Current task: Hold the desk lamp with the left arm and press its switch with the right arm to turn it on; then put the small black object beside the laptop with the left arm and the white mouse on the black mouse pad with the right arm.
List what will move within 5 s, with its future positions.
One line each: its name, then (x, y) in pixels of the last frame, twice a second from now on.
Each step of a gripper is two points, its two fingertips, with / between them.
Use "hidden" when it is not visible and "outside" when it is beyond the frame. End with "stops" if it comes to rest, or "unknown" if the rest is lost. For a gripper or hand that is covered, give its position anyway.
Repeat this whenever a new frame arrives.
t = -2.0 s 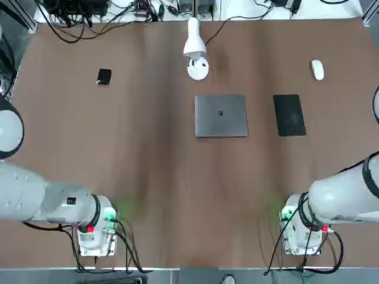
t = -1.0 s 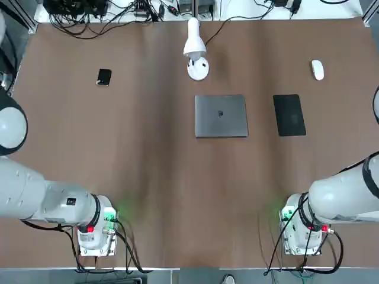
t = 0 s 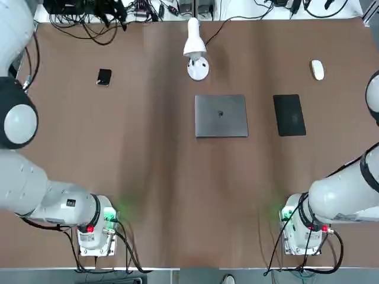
left gripper: (108, 27)/(125, 30) (135, 41)/(150, 46) (157, 56)/(171, 59) (160, 62)/(173, 65) (169, 63)/(180, 65) (177, 64)/(188, 64) (186, 65)/(195, 64) (189, 66)/(196, 63) (191, 65)/(197, 62) (193, 66)/(199, 63) (194, 66)/(199, 63)
right gripper: (306, 9)/(326, 8) (287, 22)/(305, 23) (253, 39)/(258, 42) (224, 46)/(227, 48) (217, 49)/(219, 51) (209, 52)/(211, 54) (201, 55)/(203, 57) (199, 59)/(201, 60) (199, 61)/(201, 63) stops

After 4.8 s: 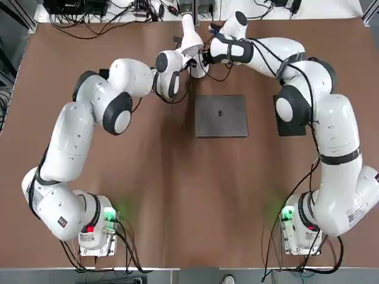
white desk lamp: (194, 47) (195, 48) (197, 51) (198, 52) (198, 52) (198, 52) (198, 52) (198, 52) (200, 53) (202, 56) (203, 57)
left gripper: (193, 66)/(199, 63) (194, 67)/(200, 63) (196, 70)/(202, 66) (197, 71)/(203, 67) (197, 71)/(203, 67) (197, 71)/(203, 67) (197, 71)/(203, 67) (197, 71)/(203, 67) (196, 72)/(203, 67) (194, 74)/(201, 70) (183, 73)/(191, 70)
right gripper: (198, 63)/(200, 64) (199, 62)/(201, 63) (201, 61)/(202, 63) (201, 62)/(203, 64) (200, 64)/(202, 66) (200, 65)/(201, 67) (199, 65)/(201, 67) (202, 62)/(204, 64) (232, 47)/(240, 49) (271, 38)/(286, 37) (288, 45)/(303, 44)

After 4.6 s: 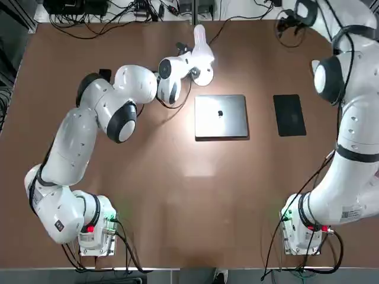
white computer mouse: (317, 70) (317, 70) (317, 70) (317, 70) (316, 70) (309, 71) (298, 82) (297, 99) (295, 107) stops
left gripper: (193, 75)/(200, 71) (181, 72)/(188, 70) (169, 70)/(176, 68) (155, 65)/(165, 66) (122, 53)/(137, 54) (96, 54)/(111, 54) (89, 67)/(104, 67) (94, 73)/(108, 73) (97, 76)/(110, 76) stops
right gripper: (279, 36)/(295, 35) (291, 48)/(305, 47) (302, 59)/(316, 59) (312, 69)/(324, 68) (310, 69)/(322, 68) (303, 70)/(315, 69) (292, 81)/(304, 80) (291, 97)/(303, 97) (289, 103)/(302, 103) (287, 100)/(301, 102) (303, 47)/(319, 47)

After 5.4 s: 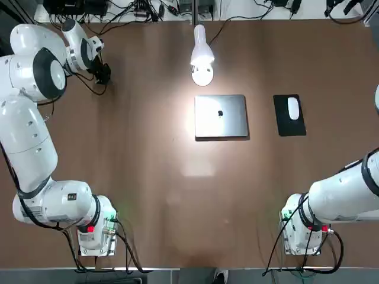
small black box: (103, 76) (106, 70) (133, 79) (158, 94) (172, 110) (175, 112) stops
left gripper: (98, 76)/(110, 78) (100, 70)/(113, 71) (127, 79)/(139, 80) (152, 93)/(165, 93) (166, 109)/(179, 109) (168, 111)/(183, 111) (164, 103)/(180, 101) (138, 70)/(156, 67) (106, 36)/(126, 33) (85, 24)/(106, 22) (75, 21)/(96, 20)
right gripper: (326, 16)/(346, 14) (338, 4)/(359, 1) (328, 10)/(349, 6) (322, 15)/(342, 11) (321, 17)/(341, 13) stops

